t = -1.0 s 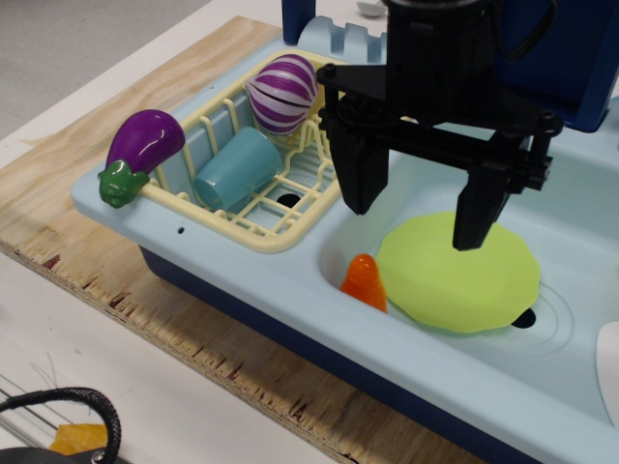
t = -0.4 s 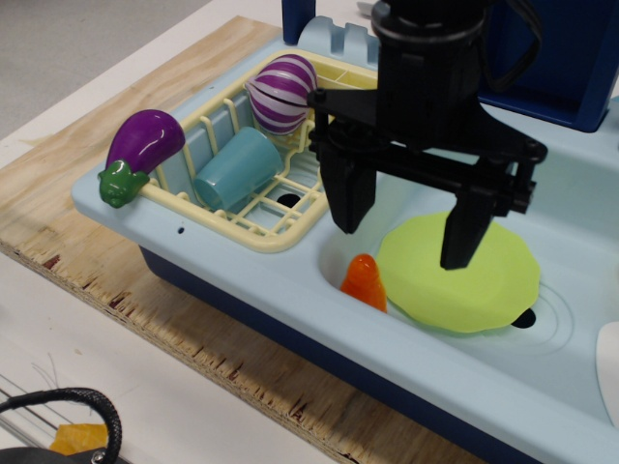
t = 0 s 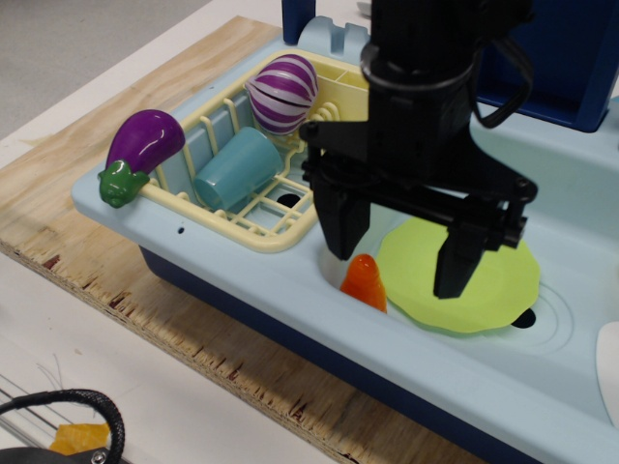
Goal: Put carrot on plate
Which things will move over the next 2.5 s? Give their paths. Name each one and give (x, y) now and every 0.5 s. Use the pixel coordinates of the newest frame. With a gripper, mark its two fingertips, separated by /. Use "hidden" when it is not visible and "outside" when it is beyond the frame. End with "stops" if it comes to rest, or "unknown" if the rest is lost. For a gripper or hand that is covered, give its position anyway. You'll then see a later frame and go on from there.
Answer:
orange toy carrot: (363, 294) (363, 295) (363, 295) (371, 301) (388, 288) (430, 250)
black robot gripper: (343, 259)/(444, 297) (341, 268)/(436, 305) (339, 277)/(429, 314) (350, 293)/(406, 321) (364, 279)/(408, 300) (401, 239)/(445, 256)

